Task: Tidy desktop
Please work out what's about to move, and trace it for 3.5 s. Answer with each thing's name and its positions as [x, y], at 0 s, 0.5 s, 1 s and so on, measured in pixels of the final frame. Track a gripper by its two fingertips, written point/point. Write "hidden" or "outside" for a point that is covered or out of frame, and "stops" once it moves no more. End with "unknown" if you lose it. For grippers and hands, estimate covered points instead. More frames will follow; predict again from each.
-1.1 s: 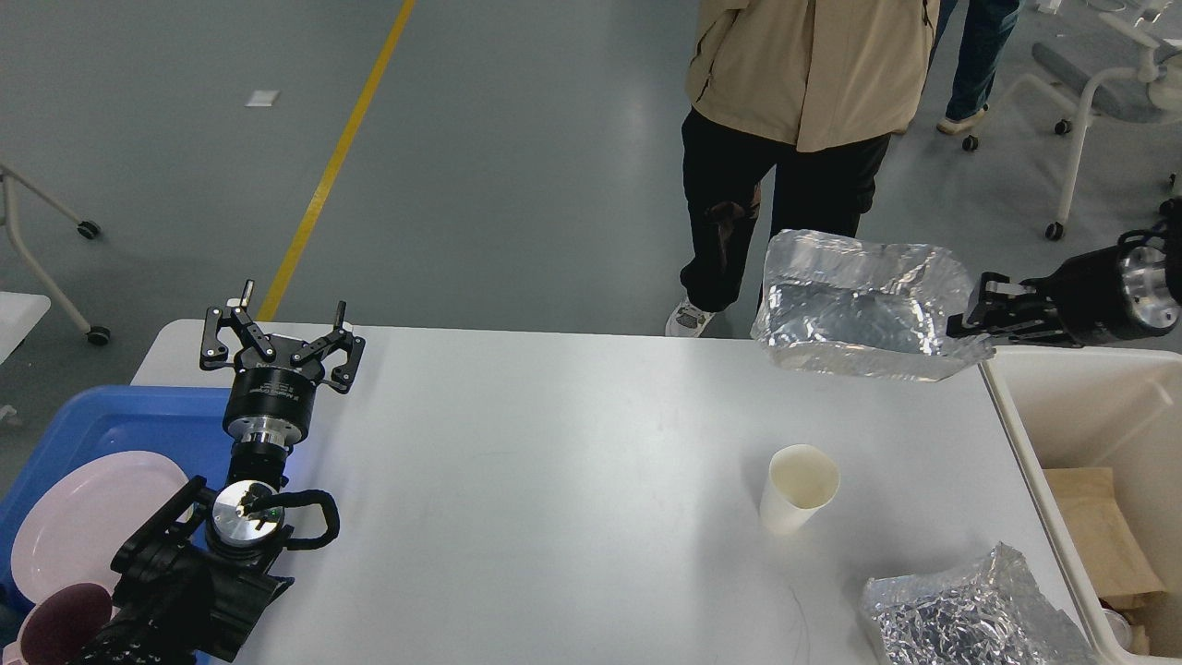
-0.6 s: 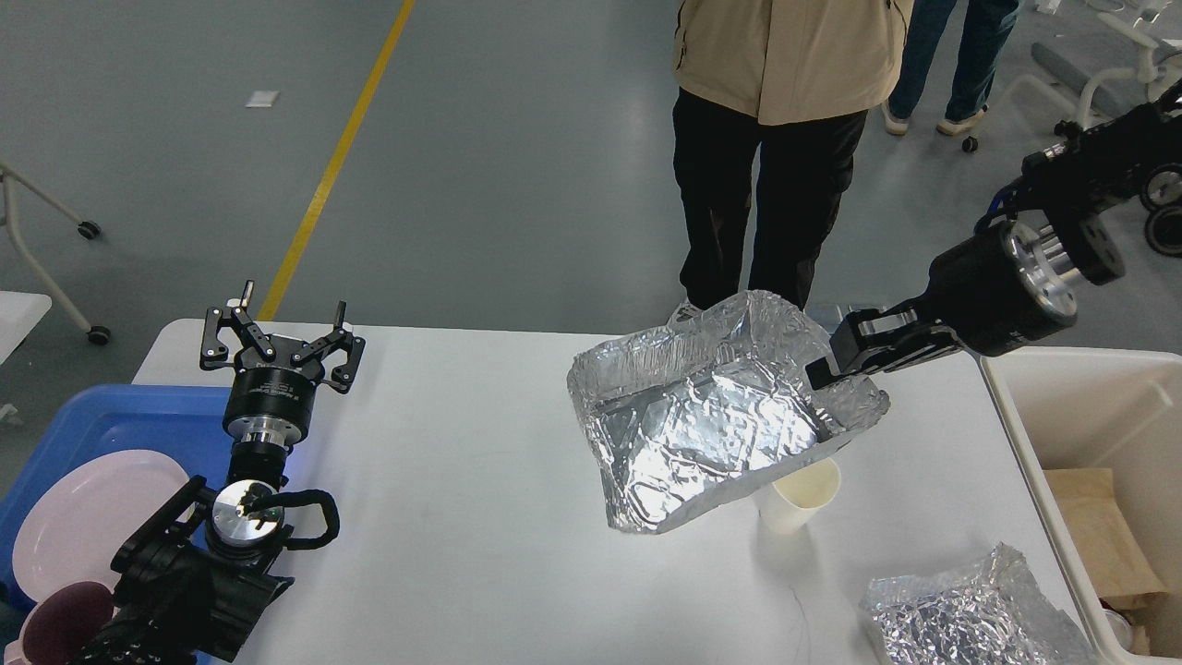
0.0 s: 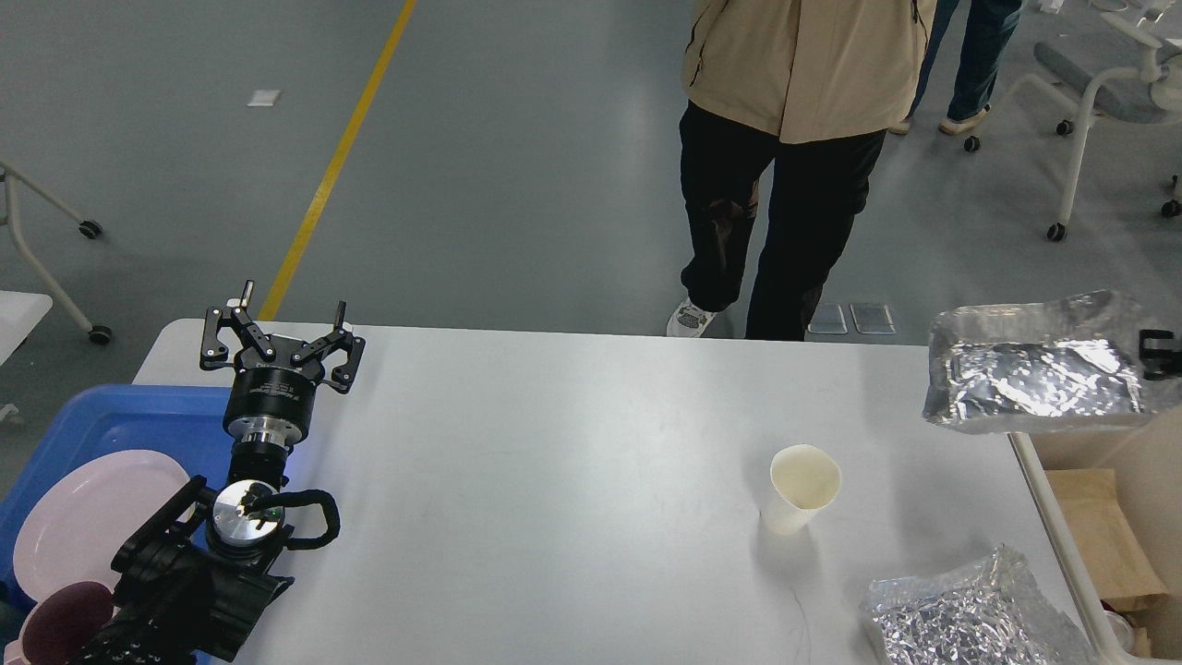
aluminum foil tray: [1045, 364] [1153, 402] [1137, 467] [1102, 558] [1093, 543] stops
robot's right gripper: [1133, 371]/[1133, 371] outside outside outside [1055, 278]/[1131, 306] [840, 402]/[914, 418] [862, 465]/[934, 481] [835, 462]/[900, 492]

